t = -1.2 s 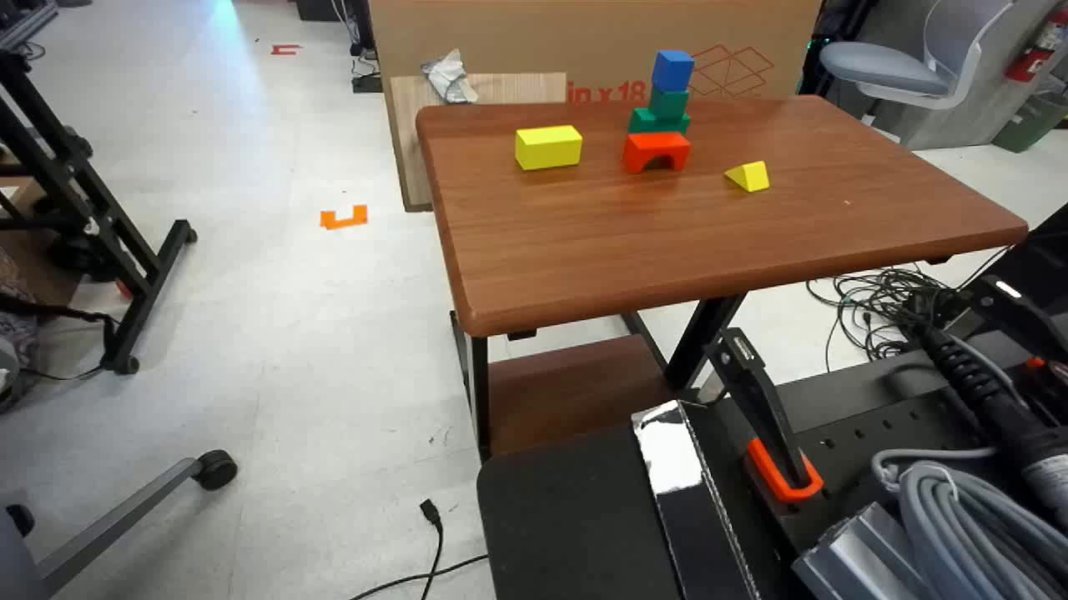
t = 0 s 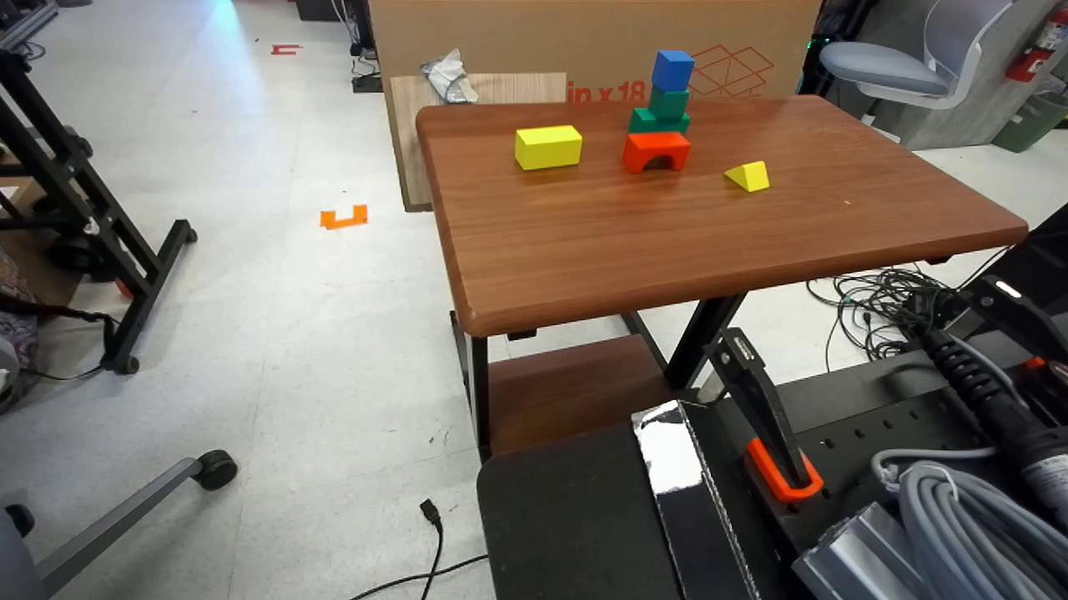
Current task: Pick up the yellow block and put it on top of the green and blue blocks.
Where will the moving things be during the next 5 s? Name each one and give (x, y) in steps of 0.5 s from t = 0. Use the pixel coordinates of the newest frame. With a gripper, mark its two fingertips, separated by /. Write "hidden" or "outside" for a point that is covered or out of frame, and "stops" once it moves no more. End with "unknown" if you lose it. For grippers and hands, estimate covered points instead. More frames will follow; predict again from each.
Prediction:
yellow rectangular block: (547, 147) (547, 147) (547, 147) (547, 147) (547, 147) (547, 147) (547, 147) (547, 147) (547, 147) (545, 130) (561, 92)
black robot gripper: outside outside outside outside (571, 69)/(690, 65) (530, 110)/(634, 104) (507, 130)/(605, 122) (503, 142)/(596, 133) (508, 156)/(585, 148) (509, 144)/(578, 135) (525, 108)/(593, 101)

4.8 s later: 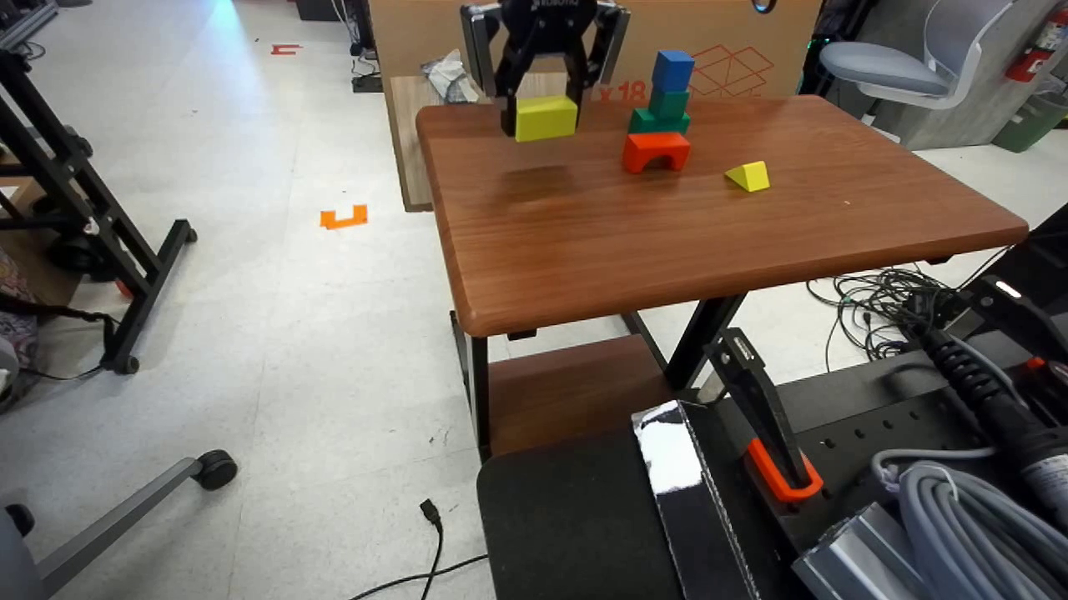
yellow rectangular block: (544, 118) (590, 55) (672, 24) (716, 8) (713, 21) (710, 33) (702, 30) (687, 30) (684, 33) stops
black robot gripper: (509, 133)/(576, 125) (551, 71)/(621, 66) (632, 39)/(702, 36) (676, 21)/(746, 21) (674, 34)/(741, 33) (672, 46)/(737, 45) (664, 44)/(729, 42) (648, 43)/(714, 42) (647, 46)/(711, 45) (643, 49)/(714, 47) outside

